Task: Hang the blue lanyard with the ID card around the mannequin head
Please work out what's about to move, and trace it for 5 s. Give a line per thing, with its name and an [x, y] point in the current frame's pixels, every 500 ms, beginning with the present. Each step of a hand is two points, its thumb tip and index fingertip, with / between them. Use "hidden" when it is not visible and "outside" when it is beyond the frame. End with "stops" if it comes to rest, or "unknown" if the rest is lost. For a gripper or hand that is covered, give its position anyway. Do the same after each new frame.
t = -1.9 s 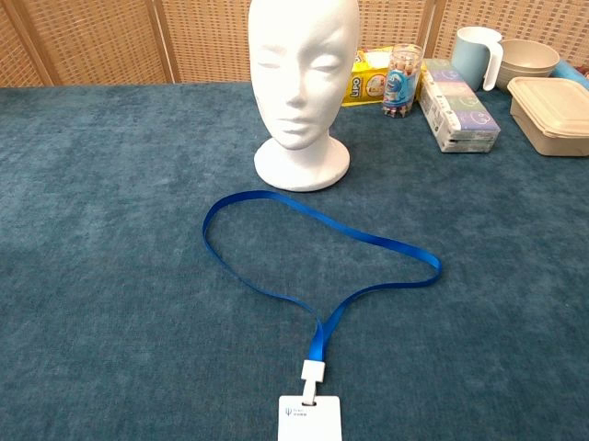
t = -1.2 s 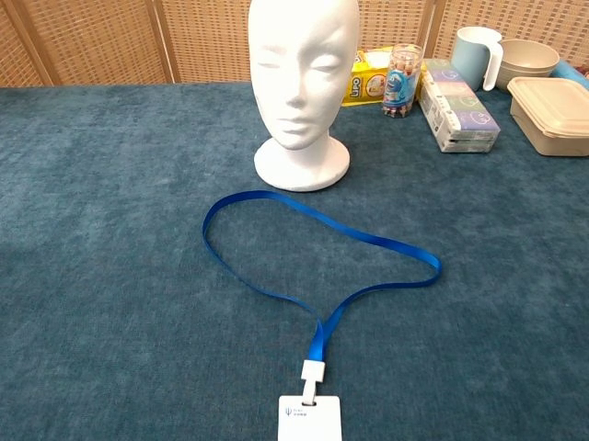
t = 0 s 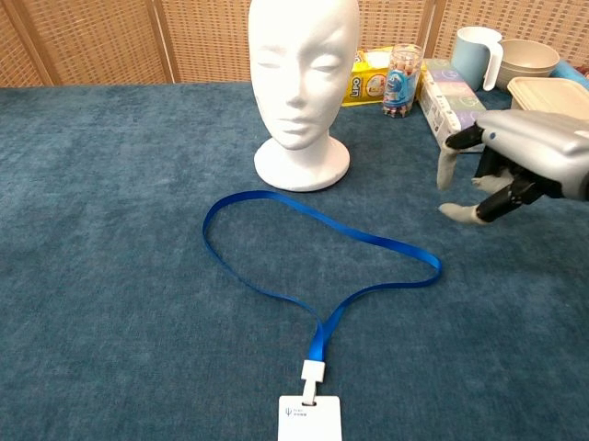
left robot hand: outside outside outside outside outside outside outside [91, 183]/[91, 153] [144, 192]/[142, 169] [188, 205]/[183, 185] [214, 218]/[207, 199]
right robot hand: [441, 209]/[443, 187] [412, 241]/[415, 220] [413, 252]/[416, 233] [419, 251]/[424, 236] [420, 246]/[428, 239] [418, 244]/[425, 238] [409, 245]/[416, 239] [404, 245]/[411, 240] [405, 245]/[413, 240] [411, 247]/[418, 241] [419, 248]/[425, 243]

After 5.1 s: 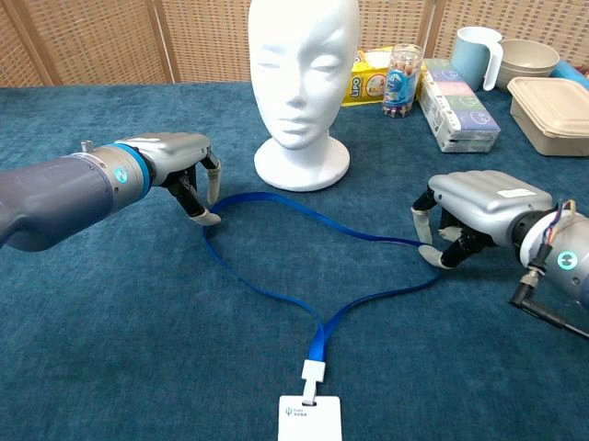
blue lanyard with ID card: [316, 317] [316, 318] [316, 318] [317, 319] [318, 320] [318, 321] [313, 308] [301, 262] [292, 161] [288, 138] [293, 113]
left robot hand: [219, 220]/[212, 202] [216, 223]/[209, 205] [221, 218]/[213, 203] [221, 211]/[214, 205] [220, 211]/[213, 206] [218, 209]/[210, 205] [204, 176]/[196, 172] [169, 100]/[162, 96] [123, 0]/[118, 0] outside outside
right robot hand: [421, 248]/[427, 243] [421, 252]/[426, 247] [423, 252]/[427, 247] [428, 252]/[433, 246] [432, 251]/[436, 246] [432, 248]/[435, 243] [423, 221]/[427, 215] [408, 146]/[410, 137] [414, 13]/[412, 0] outside outside

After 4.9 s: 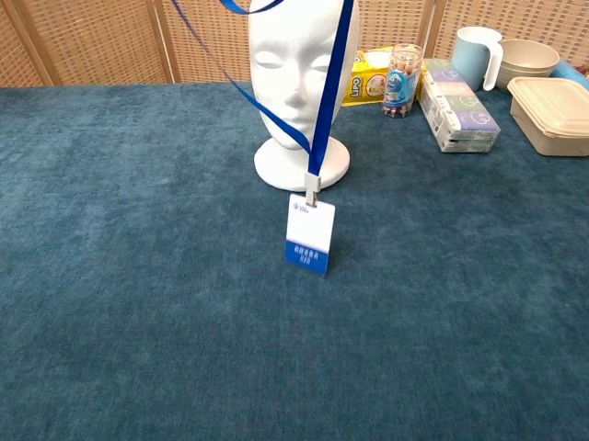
blue lanyard with ID card: [291, 121] [302, 81] [303, 75] [305, 68] [313, 68] [317, 72] [318, 74] [318, 81] [328, 94] [330, 142] [329, 165]
left robot hand: outside outside outside outside outside outside outside outside [208, 3]/[206, 0] [210, 20]/[210, 0] [161, 33]/[159, 0]

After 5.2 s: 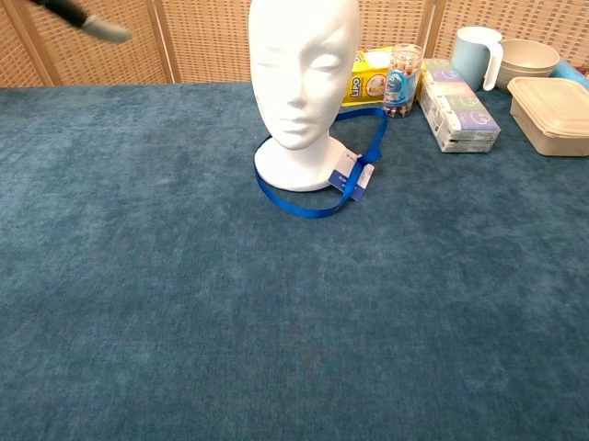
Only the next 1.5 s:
left robot hand: [128, 36]/[124, 0] [6, 98]/[2, 39] outside outside

